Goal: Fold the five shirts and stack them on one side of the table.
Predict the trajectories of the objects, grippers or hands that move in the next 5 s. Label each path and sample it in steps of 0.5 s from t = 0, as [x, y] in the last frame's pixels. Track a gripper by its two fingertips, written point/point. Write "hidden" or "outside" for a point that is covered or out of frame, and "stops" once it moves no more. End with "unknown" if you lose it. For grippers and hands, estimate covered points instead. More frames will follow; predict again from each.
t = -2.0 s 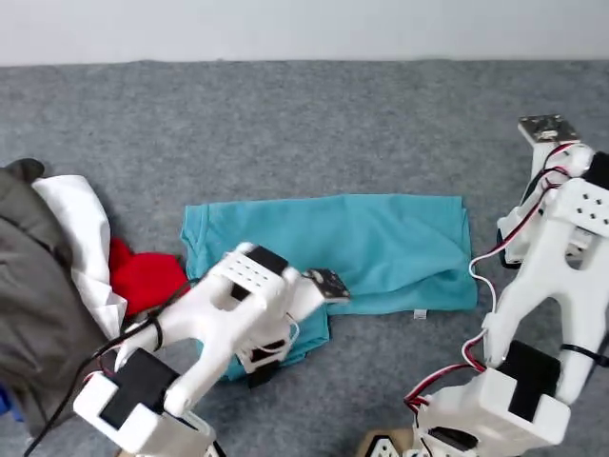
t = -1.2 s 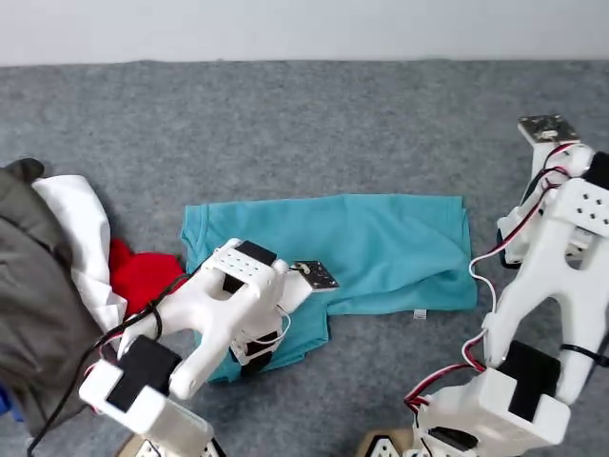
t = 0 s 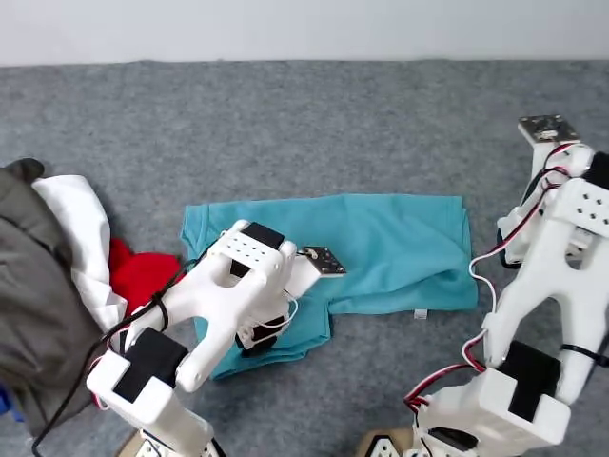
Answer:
left gripper: [245, 353]/[253, 348] [236, 352]/[244, 347] [216, 352]/[224, 346] [203, 350]/[212, 344] [202, 346]/[209, 339] [196, 339]/[202, 334] [193, 339]/[200, 333] stops
right gripper: [509, 266]/[521, 267] [509, 266]/[521, 267] [509, 266]/[521, 267] [493, 260]/[505, 261] [457, 248]/[474, 249] [439, 231]/[464, 232] [443, 217]/[471, 219] [444, 220]/[467, 221] [442, 215]/[459, 213] [441, 199]/[453, 198] [445, 192]/[461, 191]

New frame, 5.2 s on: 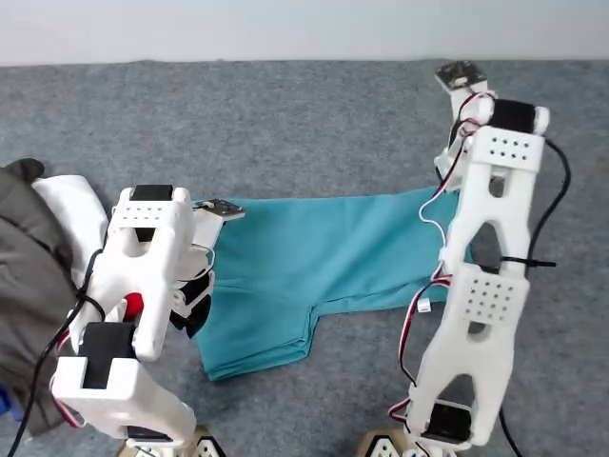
left gripper: [189, 336]/[196, 330] [189, 336]/[196, 330] [189, 336]/[196, 330] [189, 336]/[196, 330] [180, 336]/[187, 330] [134, 335]/[142, 330] [88, 334]/[97, 330] [41, 355]/[49, 351] [23, 365]/[31, 362] stops
right gripper: [447, 190]/[468, 191] [442, 255]/[475, 252] [426, 268]/[463, 259] [430, 270]/[452, 264] [449, 264]/[462, 263] [431, 269]/[446, 267] [412, 275]/[430, 271] [329, 311]/[344, 297] [269, 358]/[273, 334] [245, 366]/[248, 343] [236, 356]/[239, 345]

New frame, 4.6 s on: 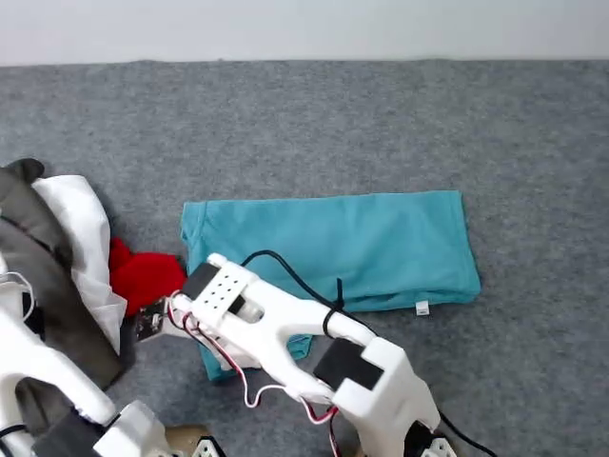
right gripper: [243, 366]/[245, 343] [234, 354]/[238, 346] [252, 304]/[256, 296] [265, 270]/[269, 264] [264, 235]/[277, 222] [242, 300]/[254, 282] [232, 323]/[244, 304] [231, 320]/[243, 300] [230, 316]/[243, 296] [236, 330]/[246, 314] [246, 320]/[252, 311]

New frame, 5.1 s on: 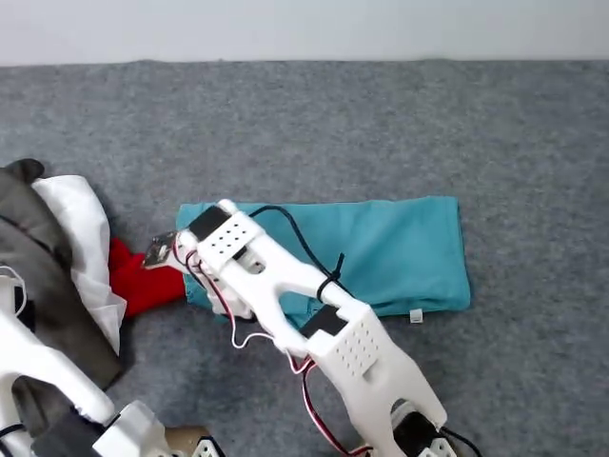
left gripper: [13, 361]/[22, 357] [20, 355]/[29, 351] [23, 352]/[31, 348] [23, 352]/[31, 348] [23, 352]/[31, 348] [23, 352]/[31, 348] [23, 352]/[31, 348] [27, 358]/[36, 354] [35, 366]/[43, 364] [42, 375]/[51, 373] [44, 377]/[52, 375]
right gripper: [248, 317]/[253, 309] [256, 283]/[261, 275] [272, 253]/[281, 245] [262, 256]/[276, 241] [255, 279]/[266, 266] [267, 269]/[274, 261] [260, 258]/[270, 247] [279, 255]/[294, 244] [323, 246]/[341, 238] [366, 237]/[387, 232] [393, 242]/[422, 240]

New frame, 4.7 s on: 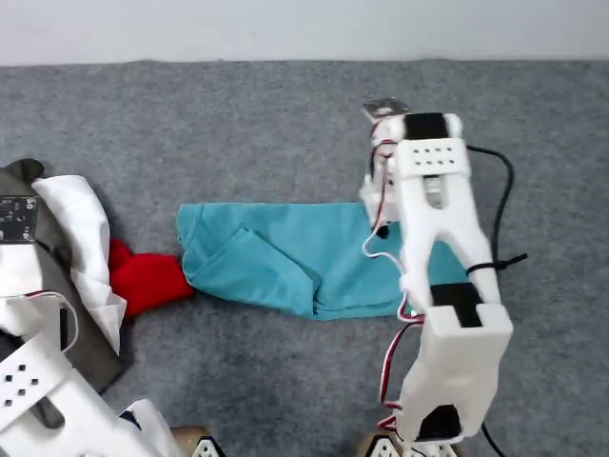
teal shirt: [324, 256] [324, 256] [326, 256] [336, 258] [345, 260] [348, 260] [330, 258] [312, 255] [296, 253] [292, 255] [287, 256]
right gripper: [383, 236]/[406, 233] [399, 246]/[433, 245] [415, 255]/[454, 255] [427, 258]/[456, 257] [439, 260]/[457, 260] [439, 262]/[448, 261] [387, 258]/[396, 255] [335, 254]/[344, 250] [293, 253]/[301, 248] [287, 264]/[295, 259] [280, 276]/[290, 271]

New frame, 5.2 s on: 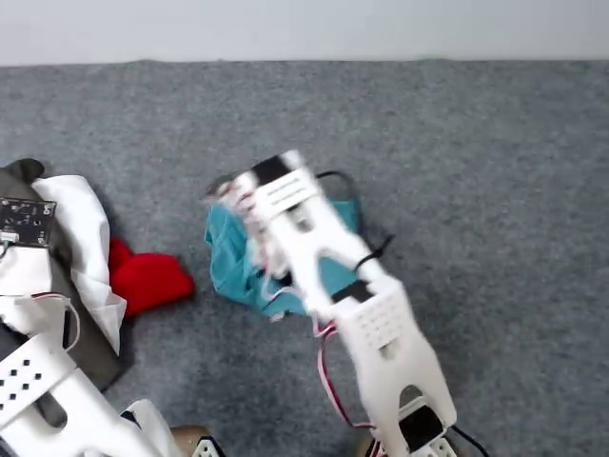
teal shirt: [285, 256] [283, 258] [283, 258] [283, 258] [283, 257] [282, 257] [281, 257] [281, 257] [281, 257] [280, 255] [321, 251]
right gripper: [278, 281]/[287, 275] [254, 239]/[264, 229] [239, 220]/[251, 210] [230, 252]/[243, 238] [222, 295]/[236, 277] [248, 294]/[265, 277] [281, 282]/[303, 268] [317, 280]/[346, 268] [317, 292]/[376, 280] [308, 287]/[361, 282] [366, 272]/[399, 268]

